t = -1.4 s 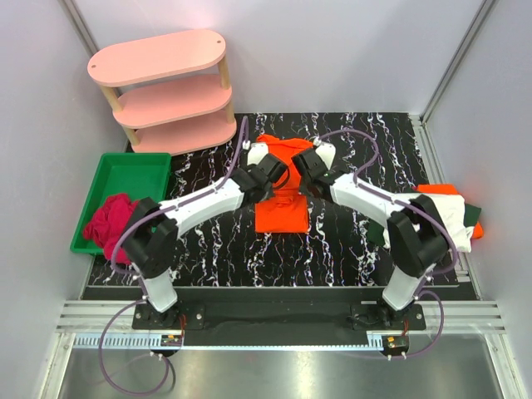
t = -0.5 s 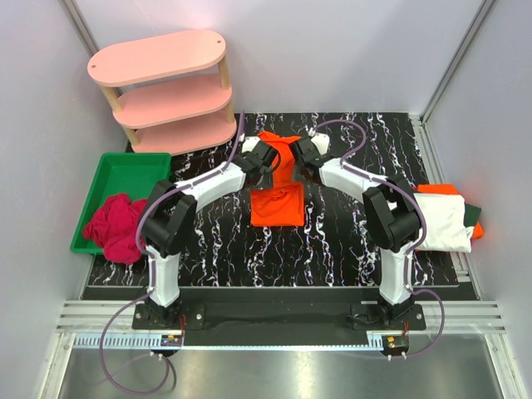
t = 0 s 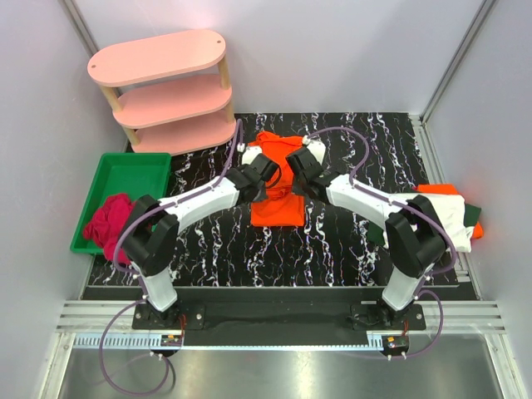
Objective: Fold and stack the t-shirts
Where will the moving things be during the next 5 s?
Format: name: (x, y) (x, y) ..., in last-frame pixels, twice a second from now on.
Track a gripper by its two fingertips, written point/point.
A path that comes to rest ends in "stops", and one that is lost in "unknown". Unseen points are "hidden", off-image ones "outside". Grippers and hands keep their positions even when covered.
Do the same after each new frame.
orange t-shirt: (278, 178) (278, 178) (278, 178) (278, 178) (278, 178) (278, 178) (278, 178) (278, 178) (279, 178) (279, 180) (286, 188)
left gripper: (254, 200)/(266, 199) (254, 207)/(266, 206) (254, 213)/(265, 212) (253, 215)/(265, 213) (253, 209)/(266, 208) (252, 218)/(265, 217) (251, 224)/(265, 222) (252, 225)/(265, 222) (254, 227)/(265, 225) (258, 228)/(263, 226) (262, 236)/(266, 235)
right gripper: (293, 194)/(303, 195) (290, 186)/(300, 188) (286, 179)/(297, 181) (288, 173)/(299, 176) (297, 170)/(308, 172) (301, 202)/(312, 205) (301, 221)/(312, 224) (299, 223)/(311, 225) (300, 224)/(310, 227) (302, 226)/(306, 228) (309, 235)/(313, 237)

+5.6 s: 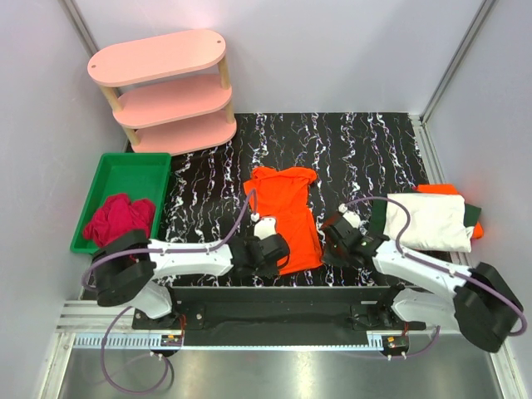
orange t-shirt: (287, 219) (285, 209) (282, 199) (279, 191) (276, 184) (274, 180) (274, 180) (274, 183) (272, 197) (272, 221) (272, 225)
left gripper: (274, 273)/(278, 272) (268, 241)/(272, 240) (262, 209)/(266, 207) (257, 186)/(261, 185) (250, 168)/(256, 167) (241, 163)/(253, 161) (249, 171)/(263, 169) (255, 187)/(272, 184) (249, 204)/(266, 202) (248, 228)/(266, 226) (250, 222)/(268, 219)
right gripper: (322, 261)/(327, 263) (318, 230)/(322, 232) (314, 199)/(318, 201) (307, 178)/(312, 179) (301, 161)/(307, 163) (298, 153)/(311, 157) (297, 160)/(309, 165) (294, 177)/(306, 180) (296, 202)/(308, 204) (298, 225)/(311, 227) (288, 207)/(301, 209)

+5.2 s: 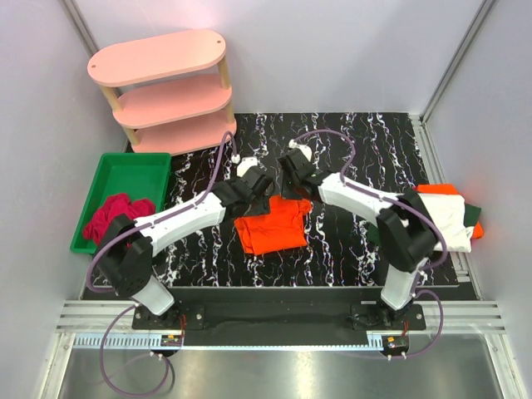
orange t-shirt: (272, 224) (272, 224) (272, 224) (272, 224) (272, 224) (272, 223) (273, 222) (275, 222) (277, 222) (289, 226) (310, 214)
left gripper: (251, 216)/(269, 213) (248, 219)/(265, 217) (248, 221)/(265, 219) (249, 222)/(267, 220) (251, 229)/(269, 226) (251, 231)/(268, 229) (249, 233)/(266, 230) (249, 233)/(266, 230) (249, 233)/(266, 229) (241, 237)/(258, 234) (237, 241)/(253, 238)
right gripper: (283, 195)/(296, 198) (288, 190)/(301, 193) (288, 176)/(302, 180) (305, 214)/(317, 216) (305, 223)/(318, 226) (300, 223)/(313, 226) (293, 223)/(307, 226) (296, 222)/(306, 225) (300, 222)/(305, 224) (312, 230)/(317, 231) (321, 209)/(326, 211)

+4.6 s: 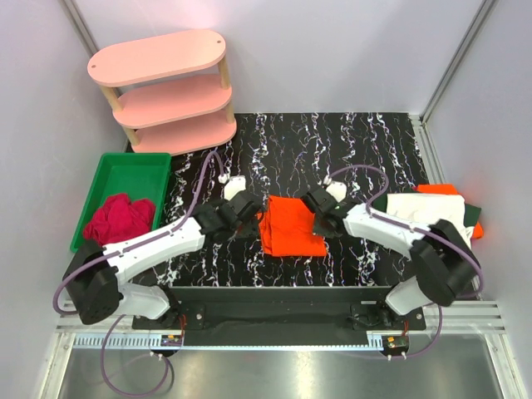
orange t-shirt: (292, 227) (313, 212) (358, 206) (382, 206) (394, 207) (405, 210) (415, 214) (420, 216) stops
right gripper: (314, 231)/(319, 233) (322, 205)/(327, 206) (353, 195)/(358, 196) (377, 195)/(382, 196) (393, 194)/(398, 195) (407, 198)/(412, 200) (420, 198)/(425, 199) (431, 201)/(436, 203) (438, 206)/(445, 209) (424, 193)/(437, 200) (367, 178)/(379, 190)

